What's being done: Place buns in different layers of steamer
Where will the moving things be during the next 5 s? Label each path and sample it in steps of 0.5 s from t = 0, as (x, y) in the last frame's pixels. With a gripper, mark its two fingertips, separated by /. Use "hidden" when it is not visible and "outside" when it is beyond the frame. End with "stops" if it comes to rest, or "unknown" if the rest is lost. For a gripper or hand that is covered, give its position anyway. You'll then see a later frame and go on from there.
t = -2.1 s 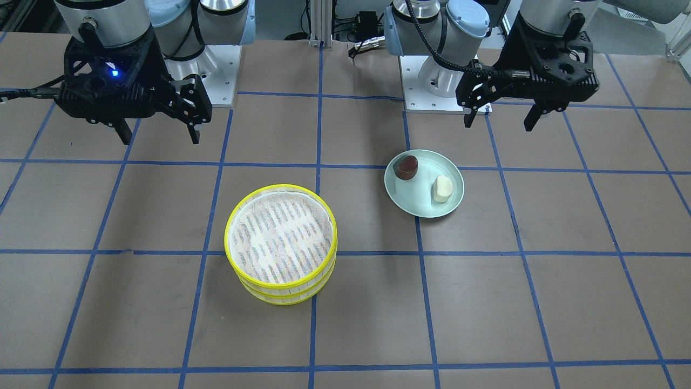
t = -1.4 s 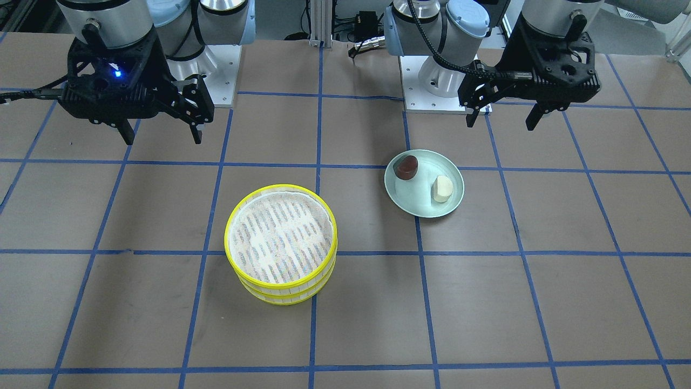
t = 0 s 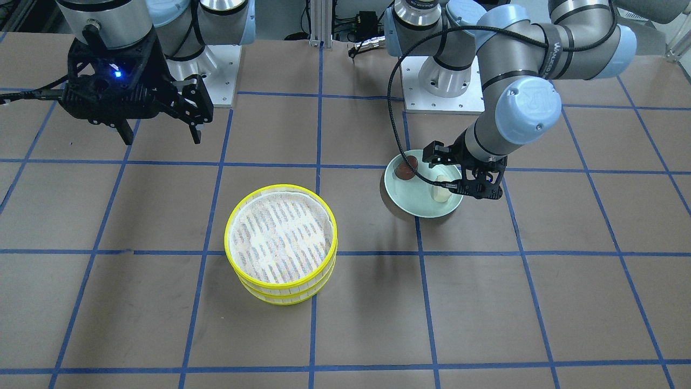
yellow steamer layer: (281, 240) (281, 240) (281, 240) (281, 240) (280, 240) (277, 236) (268, 231) (223, 220) (177, 209) (132, 199) (135, 199)
robot's left gripper: (471, 170)/(432, 164) (466, 179)/(430, 174) (460, 187)/(427, 182) (456, 190)/(426, 186) (455, 191)/(427, 187) (447, 192)/(433, 190) (444, 192)/(440, 192) (421, 192)/(418, 192) (357, 216)/(355, 217) (294, 223)/(291, 223) (289, 231)/(270, 231)
robot's right gripper: (196, 139)/(133, 140) (197, 139)/(135, 140) (207, 159)/(150, 159) (233, 217)/(186, 214) (240, 230)/(197, 228) (230, 229)/(212, 228) (218, 223)/(214, 223) (154, 204)/(150, 204) (74, 198)/(69, 198) stops

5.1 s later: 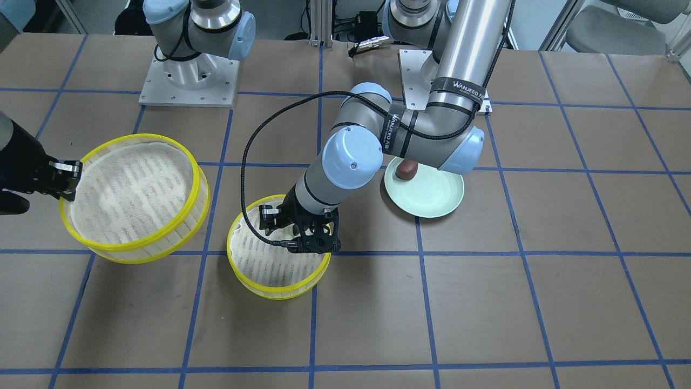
yellow steamer layer: (135, 199) (181, 208) (227, 216) (273, 225) (281, 234) (279, 234) stops
robot's left gripper: (292, 231)/(268, 231) (319, 231)/(277, 231) (398, 216)/(356, 216) (437, 185)/(398, 185) (438, 162)/(404, 164) (426, 159)/(395, 161) (423, 161)/(393, 164) (423, 165)/(395, 167) (422, 165)/(395, 167) (418, 167)/(399, 169) (416, 174)/(412, 175)
robot's right gripper: (70, 195)/(66, 195) (77, 195)/(72, 195) (137, 197)/(133, 196) (216, 212)/(212, 212) (227, 232)/(223, 232) (225, 230)/(221, 230) (224, 225)/(221, 225) (224, 224)/(220, 224) (230, 221)/(207, 220) (222, 180)/(167, 180) (211, 149)/(150, 150)

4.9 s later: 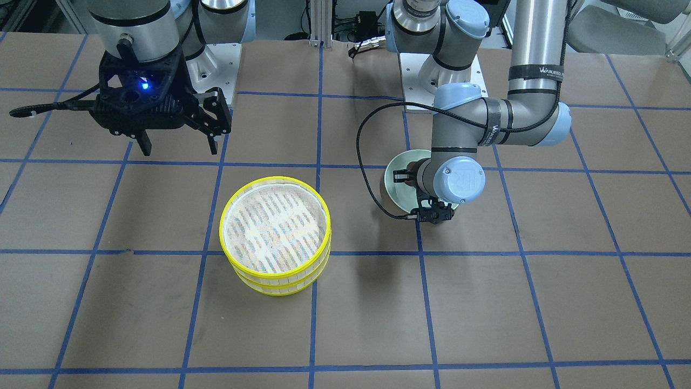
brown bun: hidden hidden (421, 196) (354, 199) (287, 202) (272, 223) (270, 246) stops
robot's left gripper: (414, 173)/(410, 173) (428, 183)/(423, 183) (419, 189)/(415, 190) (344, 196)/(341, 197) (281, 197)/(277, 197) (287, 199)/(263, 200) (344, 197)/(298, 198) (426, 172)/(378, 173) (474, 134)/(423, 137) (496, 118)/(443, 122) (506, 122)/(452, 124)

